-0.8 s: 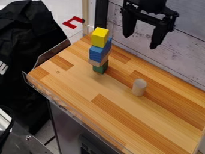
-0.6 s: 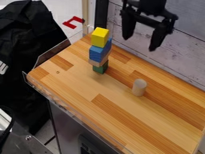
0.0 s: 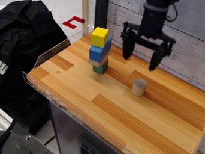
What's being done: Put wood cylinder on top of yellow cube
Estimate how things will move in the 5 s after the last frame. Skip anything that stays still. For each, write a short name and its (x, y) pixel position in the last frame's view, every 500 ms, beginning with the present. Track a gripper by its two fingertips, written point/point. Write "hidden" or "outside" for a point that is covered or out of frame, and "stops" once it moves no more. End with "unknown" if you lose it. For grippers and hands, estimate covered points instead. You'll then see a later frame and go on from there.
wooden cylinder: (139, 87) (139, 87) (139, 87) (139, 87) (139, 88) (141, 81) (142, 43) (132, 12) (119, 11) (110, 15) (103, 19)
black robot gripper: (126, 59)/(151, 70) (127, 74)/(151, 84) (125, 82)/(148, 92) (123, 88)/(146, 98) (126, 91)/(145, 99) (130, 86)/(146, 92) (129, 48)/(148, 54) (119, 19)/(139, 23) (107, 17)/(126, 21) (98, 21)/(117, 25) (92, 25)/(110, 28)

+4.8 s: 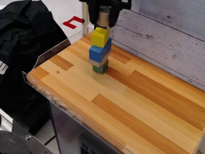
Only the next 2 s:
wooden cylinder: (104, 18) (102, 22) (100, 25) (101, 27) (103, 27)
black robot gripper: (93, 24)/(111, 27) (90, 27)/(109, 31) (88, 31)/(106, 34) (88, 34)/(111, 37) (87, 25)/(115, 28)

